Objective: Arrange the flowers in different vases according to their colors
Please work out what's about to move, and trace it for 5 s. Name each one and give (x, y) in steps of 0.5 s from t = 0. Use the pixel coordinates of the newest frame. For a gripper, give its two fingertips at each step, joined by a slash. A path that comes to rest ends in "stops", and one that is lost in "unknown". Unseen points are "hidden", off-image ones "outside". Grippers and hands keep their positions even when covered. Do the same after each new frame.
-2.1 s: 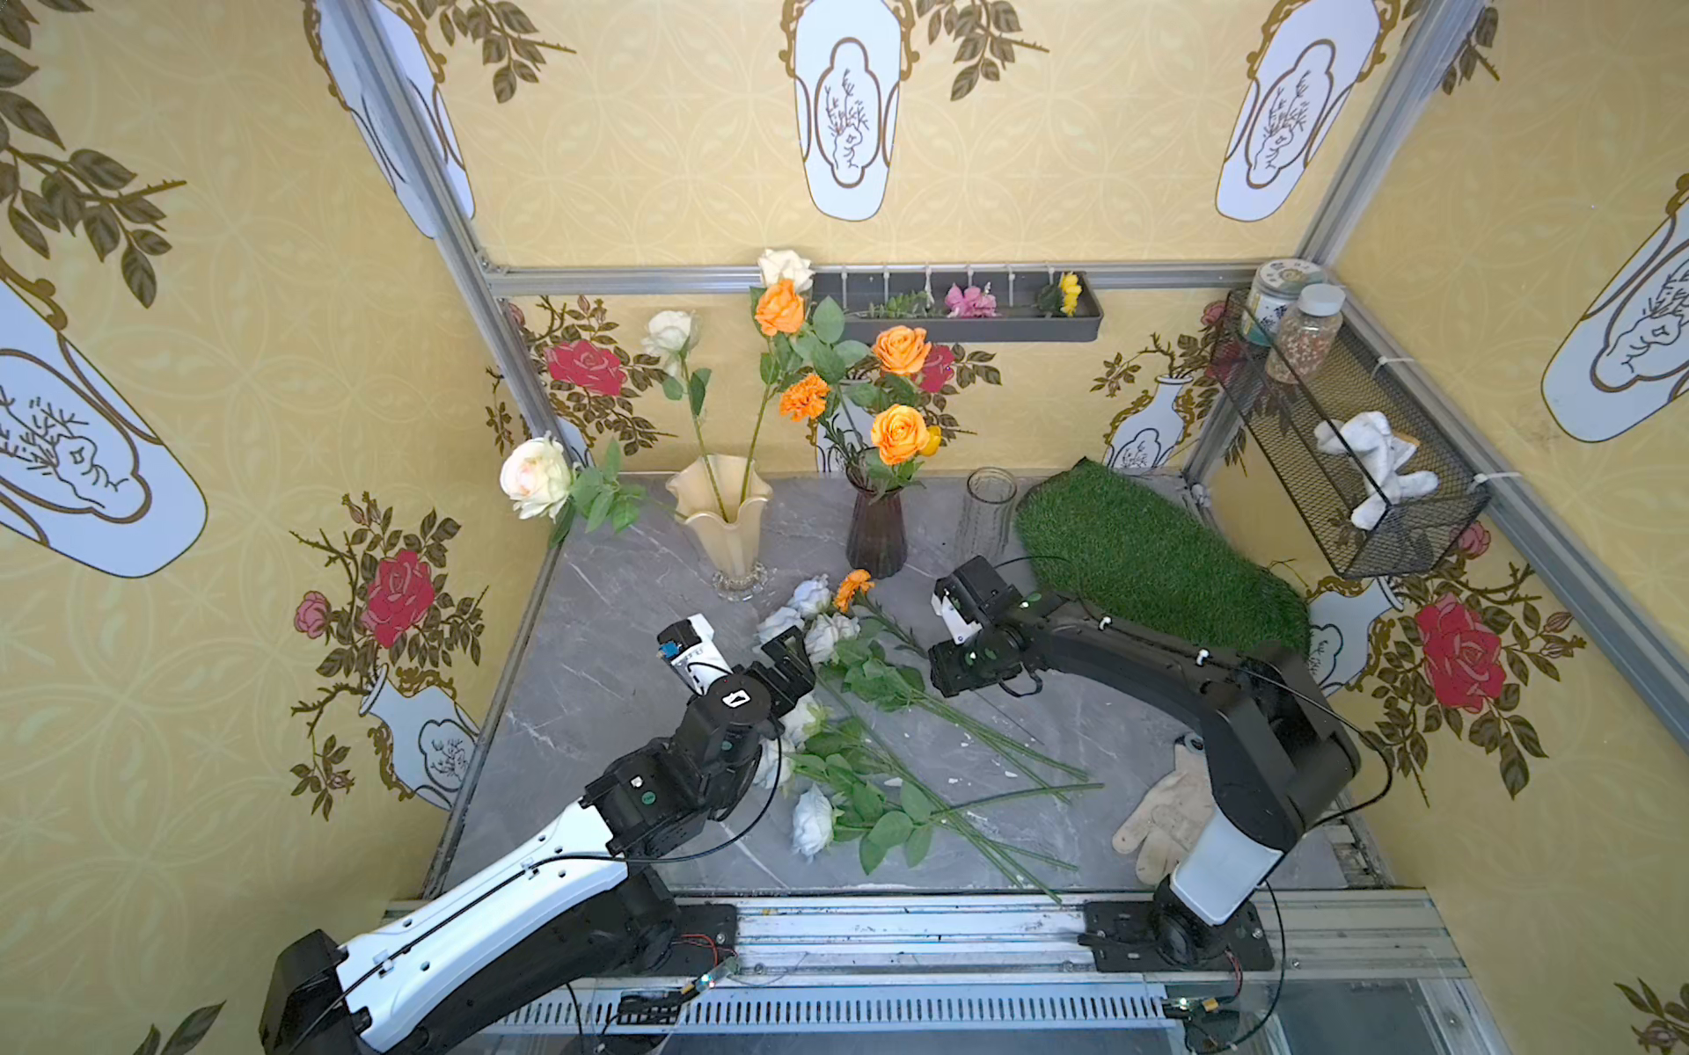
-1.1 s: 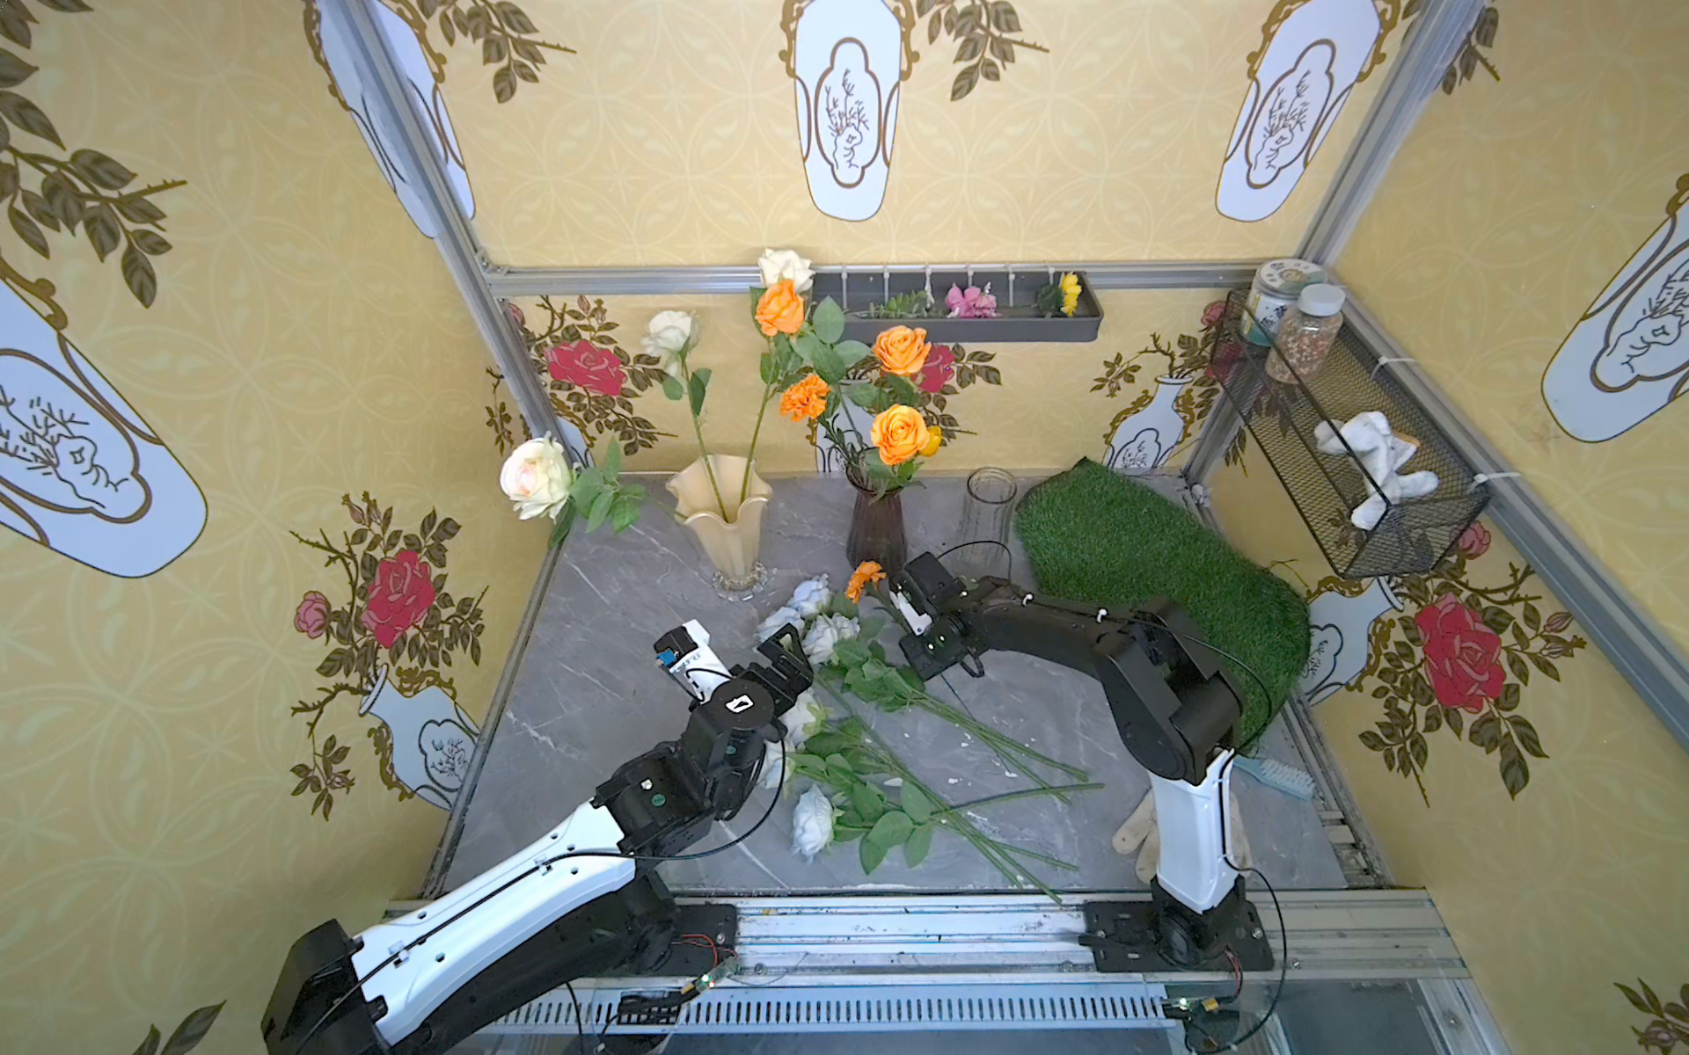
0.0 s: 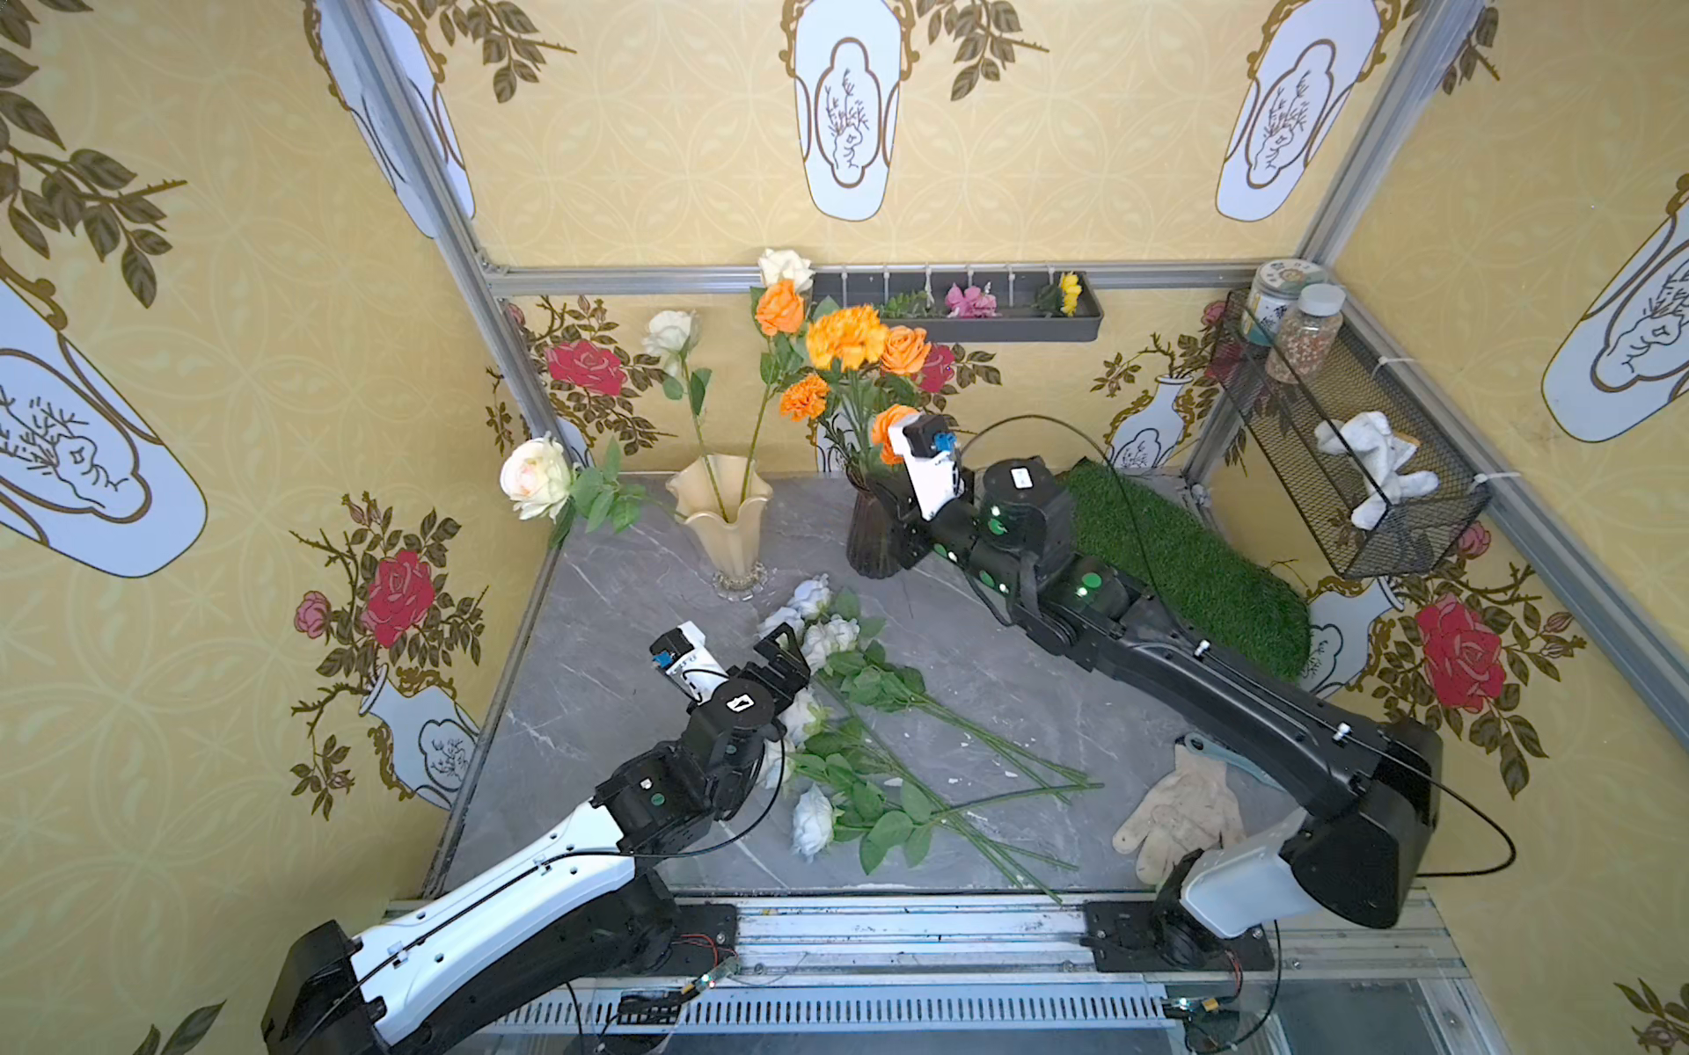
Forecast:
orange marigold flower: (903, 448) (869, 346) (876, 319) (871, 369) (861, 443) stops
robot's left gripper: (741, 667)/(789, 627) (741, 668)/(791, 628) (744, 663)/(795, 625) (745, 662)/(796, 623) (745, 661)/(797, 622) (740, 666)/(788, 627) (726, 684)/(765, 641) stops
robot's right gripper: (869, 478)/(871, 476) (809, 355)/(812, 354) (868, 326)/(870, 325) (855, 357)/(887, 345) (875, 312)/(935, 295) (962, 423)/(1013, 411) (959, 686)/(993, 675) (905, 766)/(935, 745) (917, 717)/(942, 705) (922, 706)/(936, 697) (923, 703)/(926, 701)

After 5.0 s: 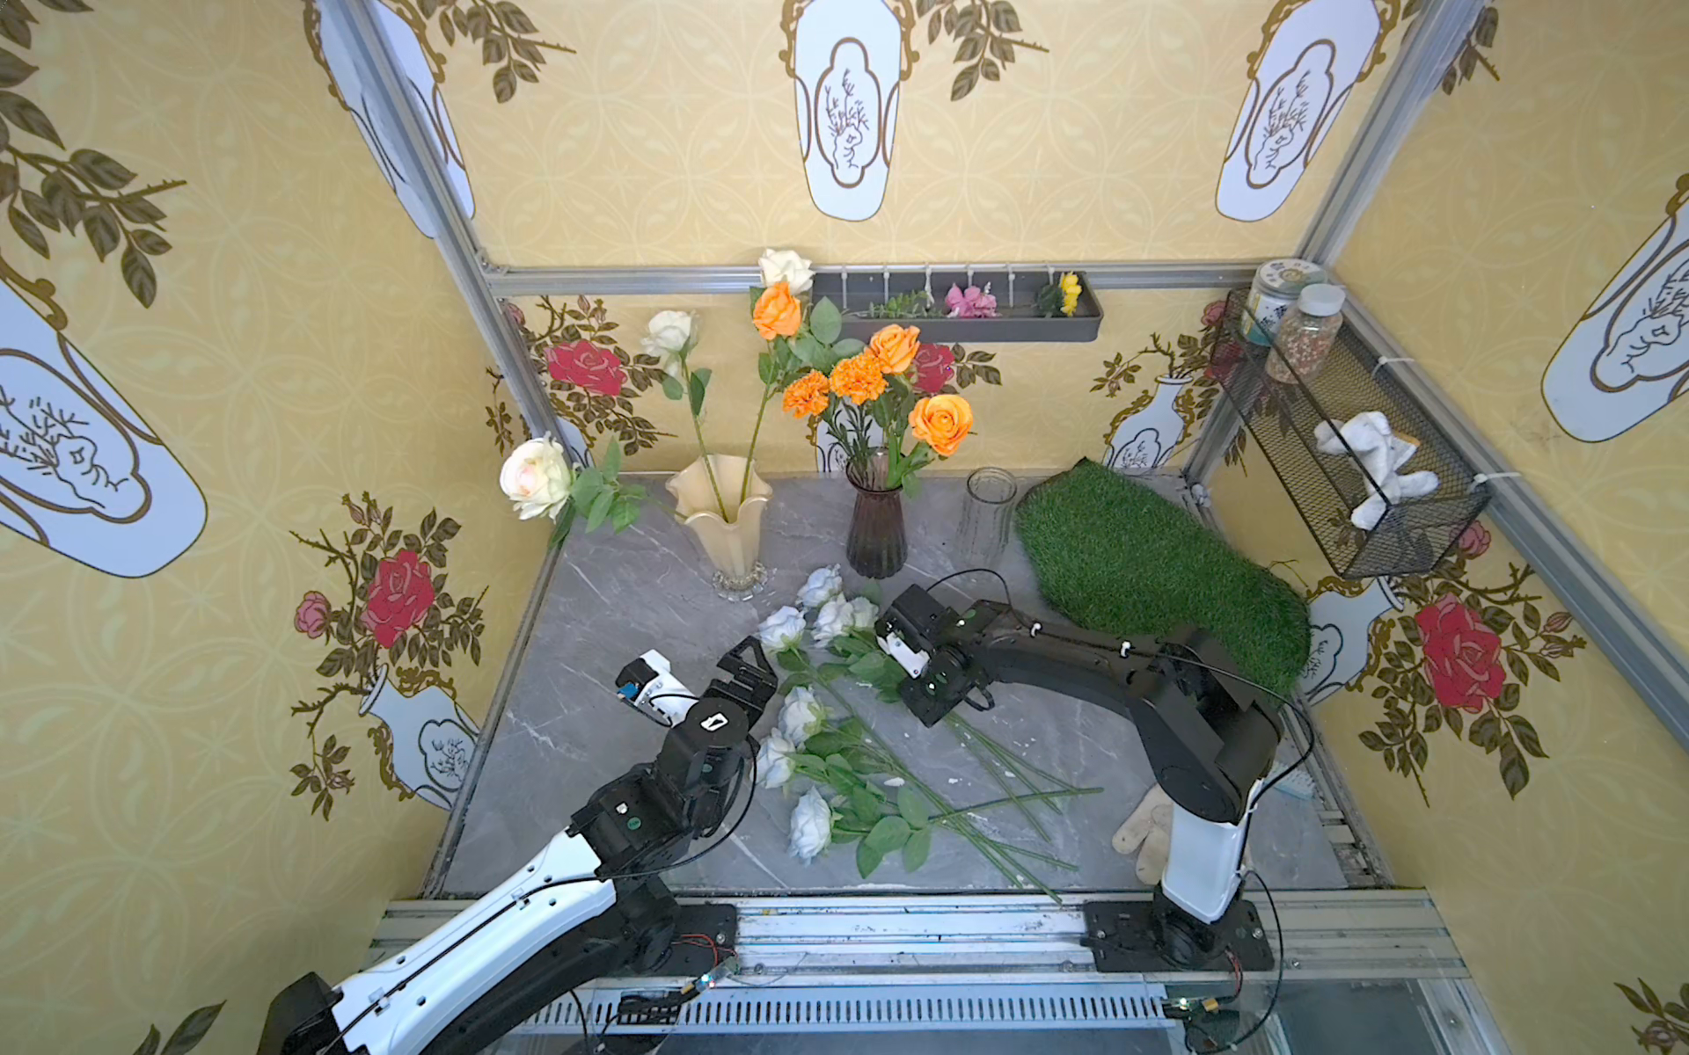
pale blue rose: (926, 688) (926, 658) (994, 554) (1177, 385) (1182, 307) (1078, 359) (1047, 391) (1027, 426) (1037, 429) stops
robot's left gripper: (718, 687)/(755, 640) (721, 685)/(759, 639) (721, 685)/(758, 638) (722, 686)/(760, 639) (725, 684)/(765, 637) (729, 678)/(770, 632) (730, 675)/(772, 630) (730, 672)/(771, 627) (728, 679)/(766, 635) (742, 678)/(786, 636) (780, 669)/(832, 627)
robot's right gripper: (923, 703)/(926, 701) (916, 676)/(918, 673) (978, 601)/(981, 599) (1135, 423)/(1140, 424) (1129, 332)/(1133, 333) (1047, 389)/(1051, 389) (1019, 412)/(1044, 413) (1030, 427)/(1096, 429) (990, 610)/(1045, 612) (923, 729)/(988, 726) (991, 723)/(1053, 741)

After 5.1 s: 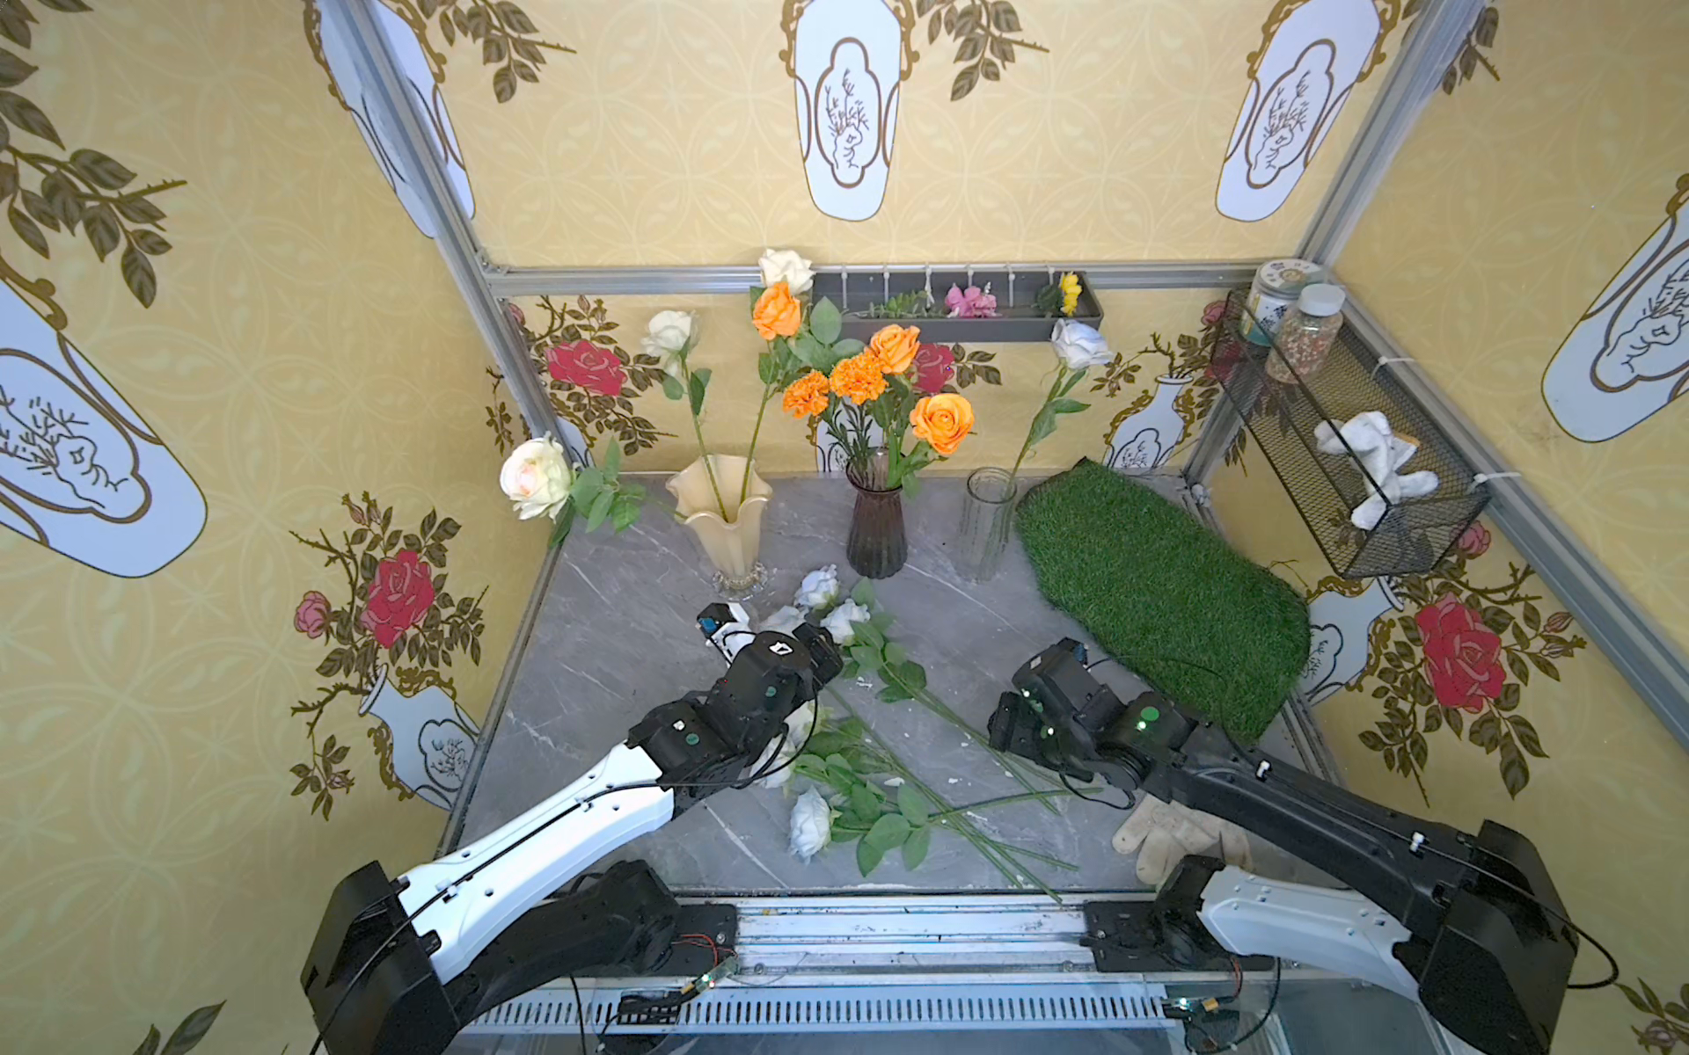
pale blue rose: (911, 675) (911, 675) (906, 675) (890, 674) (878, 652) (881, 589) (973, 434) (1115, 291) (1112, 270) (1071, 342) (1066, 414)
pale blue rose: (924, 694) (924, 694) (919, 700) (903, 709) stops
robot's left gripper: (776, 675)/(828, 633) (783, 686)/(828, 643) (767, 689)/(806, 644) (748, 699)/(782, 653) stops
robot's right gripper: (990, 724)/(1046, 744) (939, 696)/(962, 701) (920, 701)/(941, 703) (916, 703)/(919, 703) (886, 680)/(889, 679) (904, 645)/(907, 643) (939, 555)/(943, 553) (1077, 392)/(1081, 392) (1049, 347)/(1053, 347) (1018, 404)/(1023, 404) (1018, 409)/(1070, 410)

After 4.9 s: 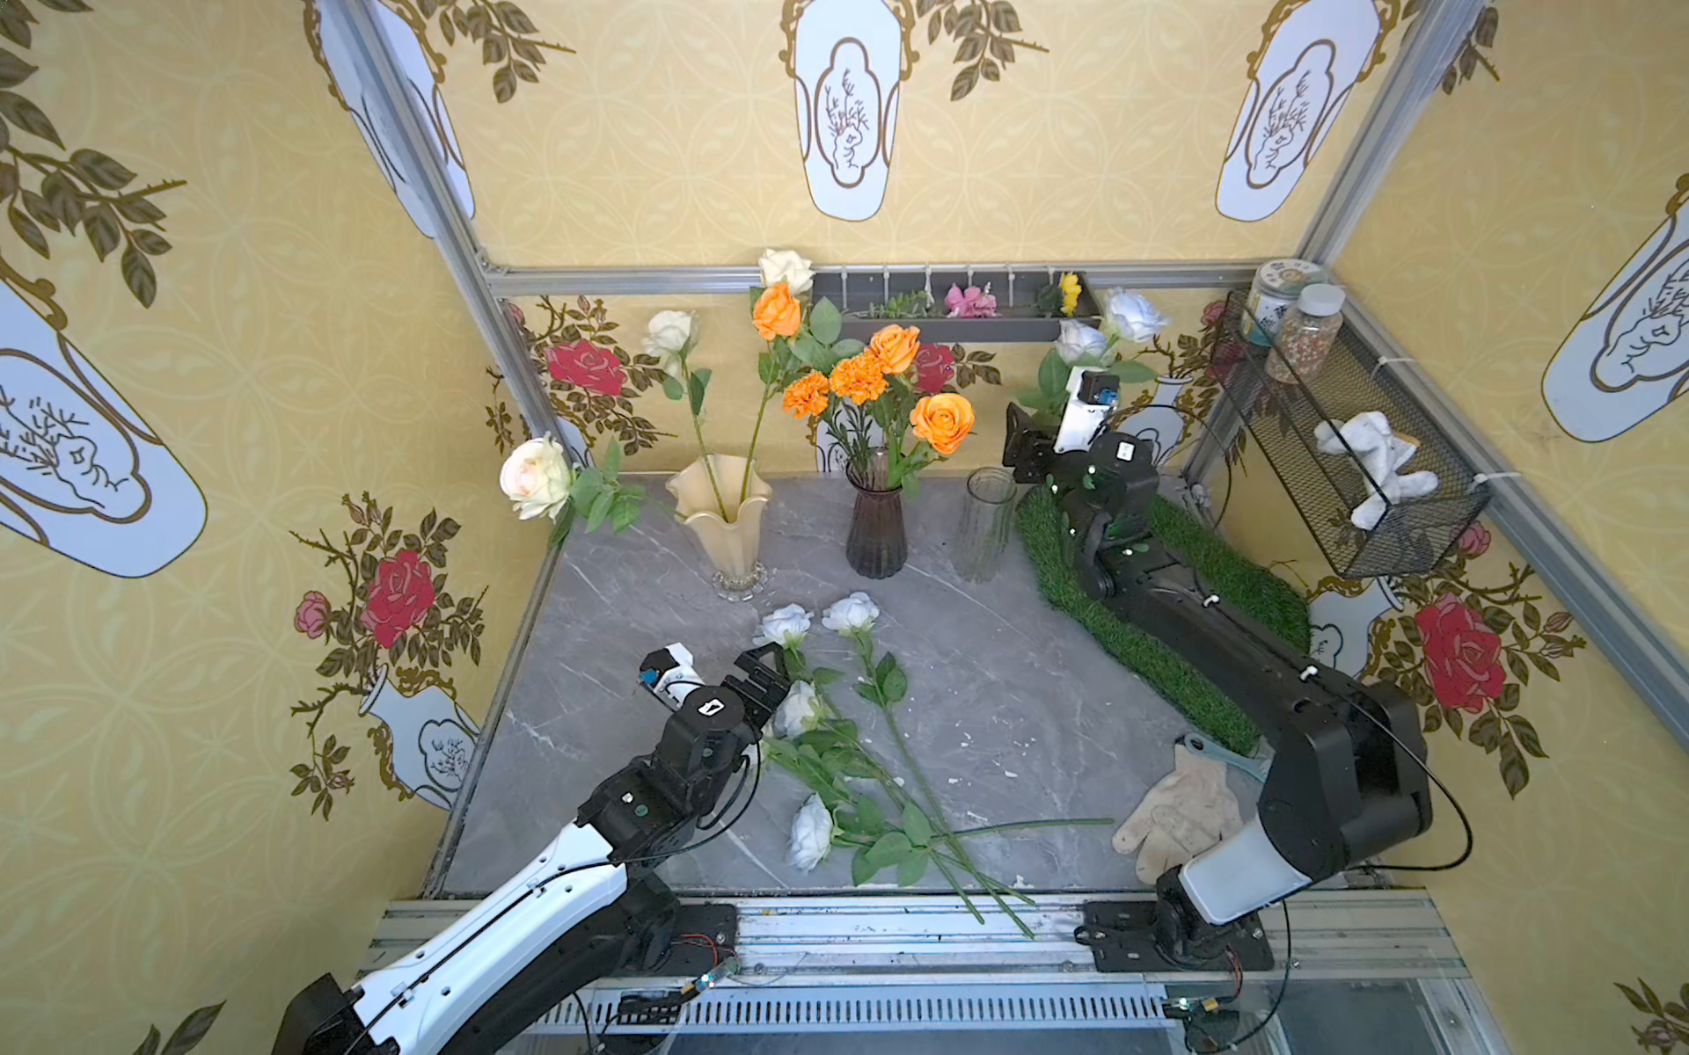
pale blue rose: (892, 709) (892, 709) (892, 709) (892, 709) (897, 698) (912, 649) (969, 560) (1064, 438) (1091, 354) (1069, 359) (1046, 385)
robot's right gripper: (1011, 406)/(1061, 407) (996, 492)/(1041, 492) (901, 712)/(936, 709) (891, 747)/(926, 743) (915, 752)/(918, 752) (924, 701)/(927, 700) (964, 640)/(968, 639) (1024, 510)/(1028, 509) (1039, 408)/(1043, 408) (1017, 404)/(1021, 404) (1013, 423)/(1017, 423)

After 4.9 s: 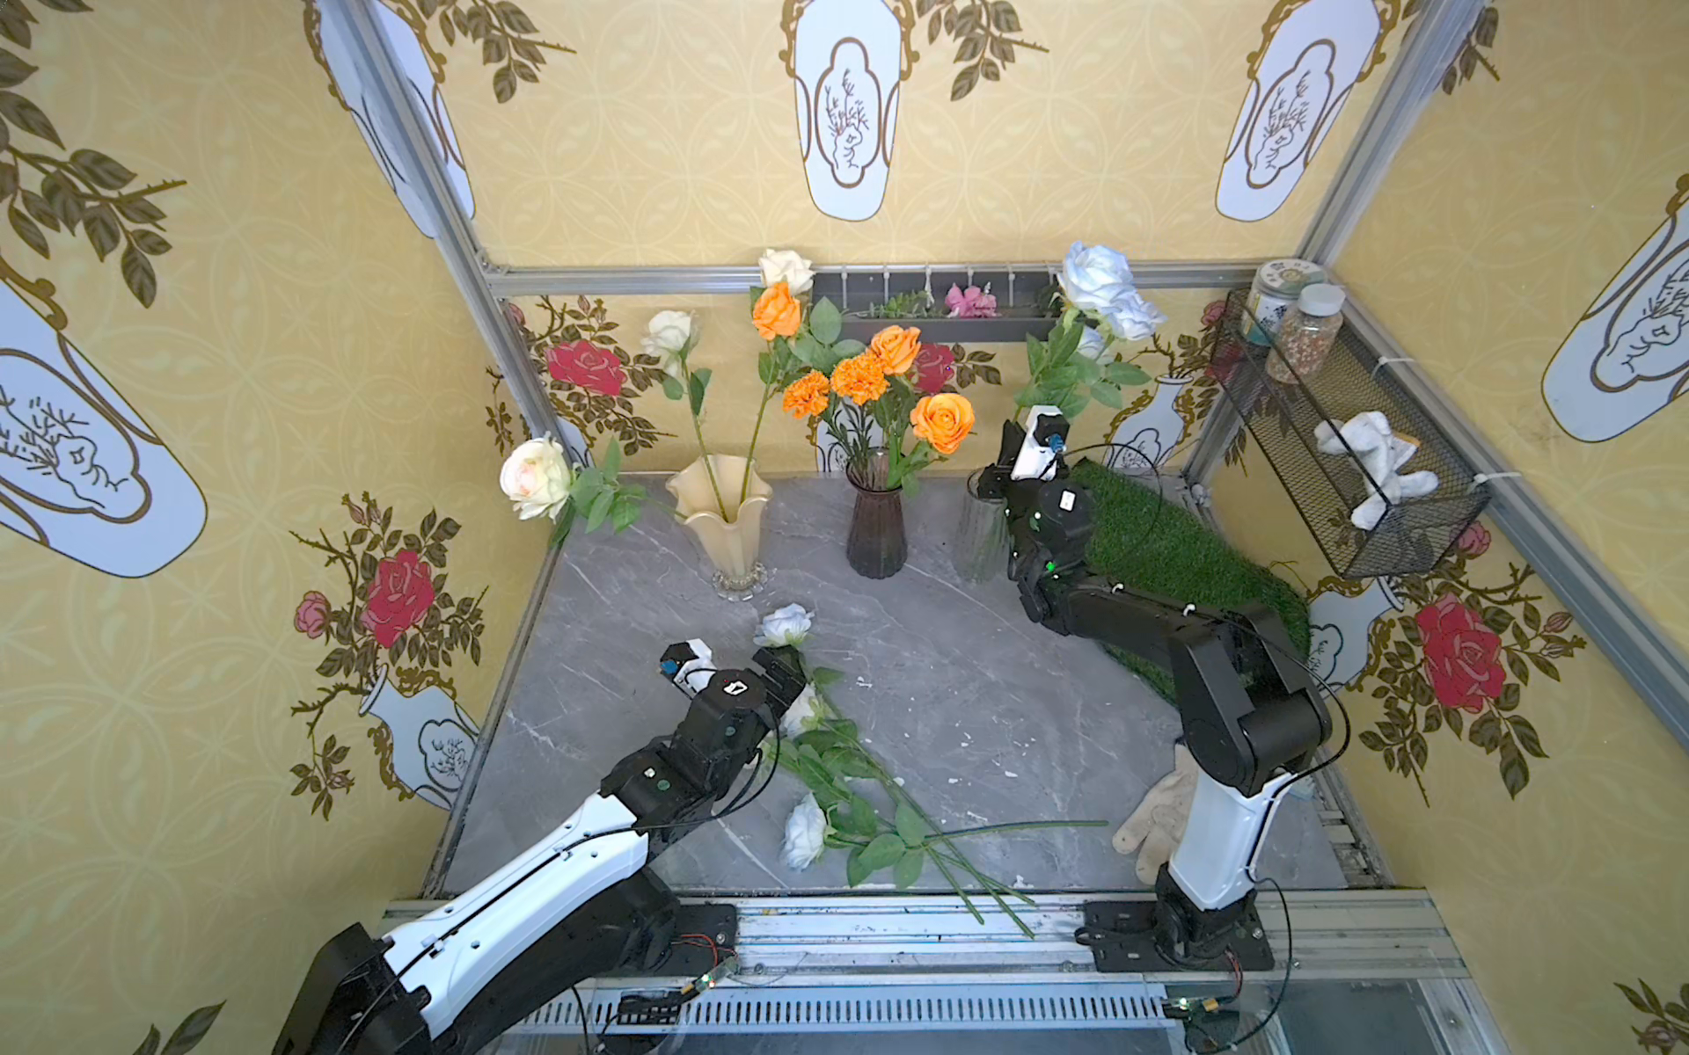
pale blue rose: (1050, 372) (1035, 428) (1039, 450) (1048, 476) (1061, 471) stops
pale blue rose: (889, 797) (889, 797) (889, 797) (889, 797) (889, 797) (887, 798) (884, 800) (881, 802) (884, 802) (878, 758) (888, 659)
pale blue rose: (913, 839) (913, 839) (913, 839) (913, 839) (913, 839) (913, 839) (913, 839) (913, 839) (913, 839) (906, 815) (908, 751)
robot's right gripper: (1010, 422)/(1013, 422) (986, 430)/(1035, 434) (977, 433)/(1031, 437) (950, 555)/(995, 557) (879, 707)/(908, 708) (852, 751)/(869, 749) (854, 739)/(856, 739) (856, 741)/(871, 736) (869, 781)/(880, 777) (869, 731)/(872, 729) (890, 651)/(893, 649)

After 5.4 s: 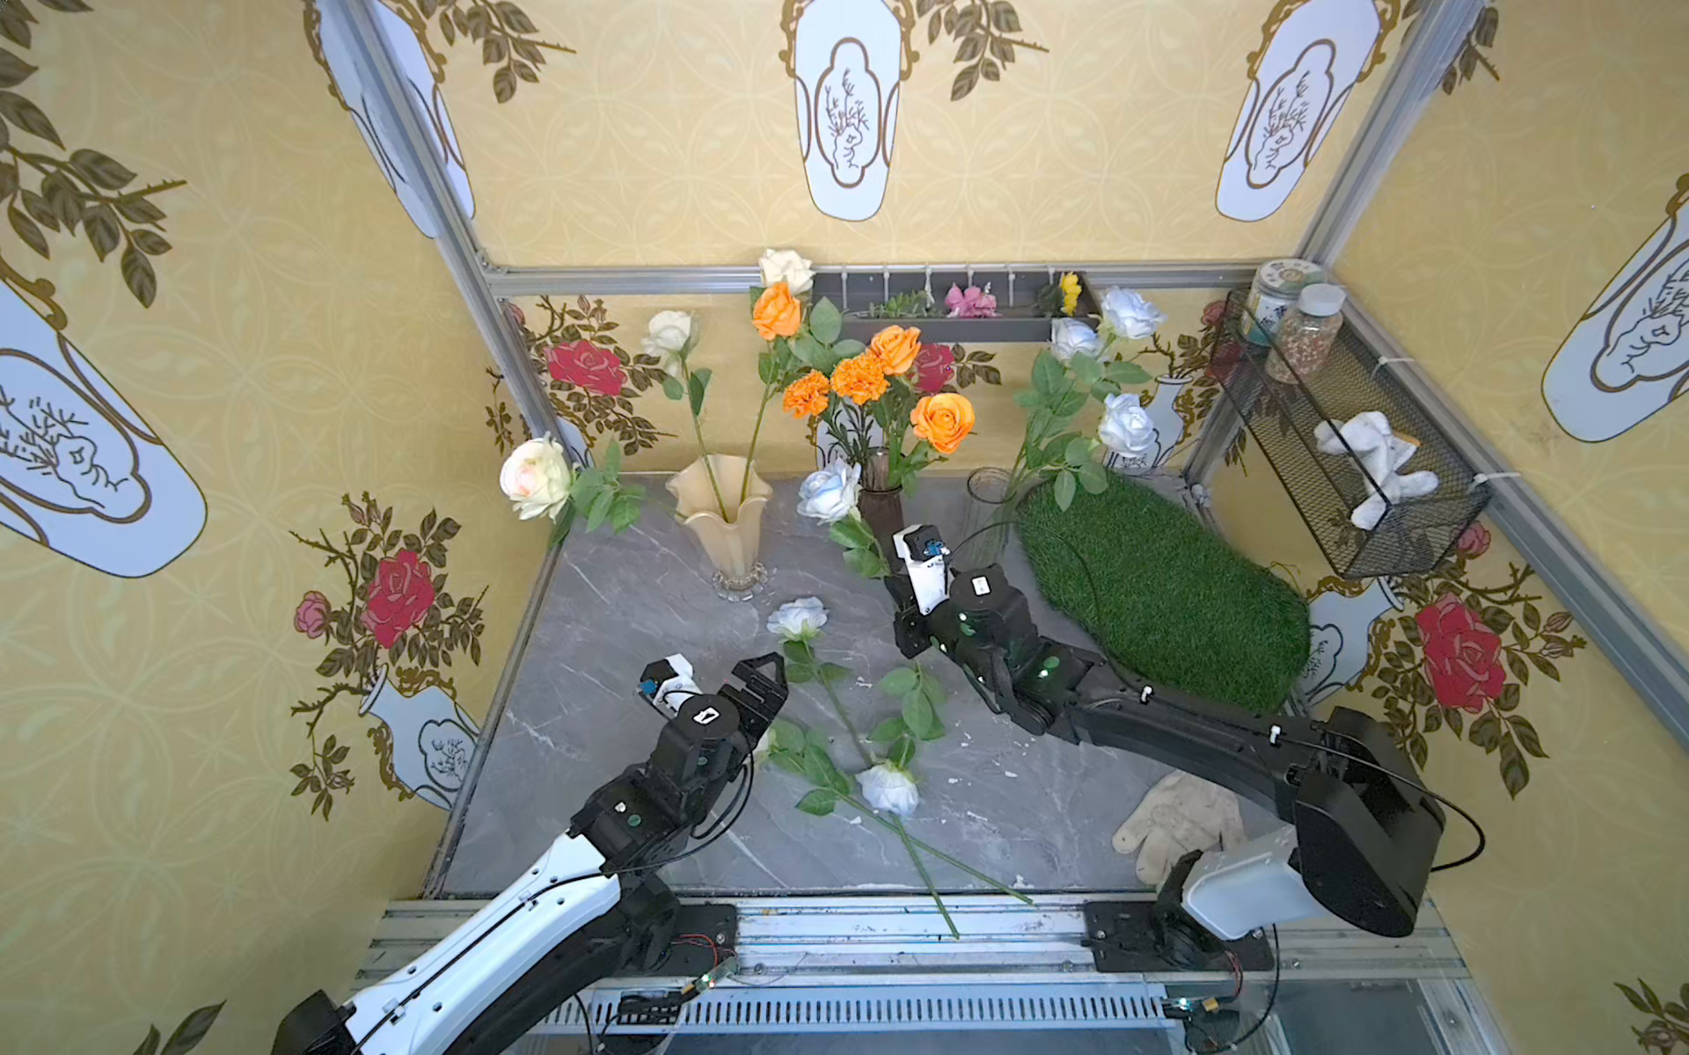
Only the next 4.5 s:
pale blue rose: (895, 586) (925, 518) (978, 451) (1069, 353) (1035, 353) (1013, 401) (989, 428) stops
pale blue rose: (911, 704) (916, 663) (927, 656) (911, 667) (911, 667) (911, 667) (911, 667) (911, 667) (914, 668) (937, 671)
robot's right gripper: (886, 580)/(889, 578) (903, 510)/(906, 509) (948, 454)/(951, 453) (1062, 363)/(1066, 362) (1043, 363)/(1046, 362) (1009, 394)/(1038, 394) (1013, 395)/(1070, 398) (943, 590)/(988, 603) (842, 676)/(879, 702) (926, 674)/(957, 710)

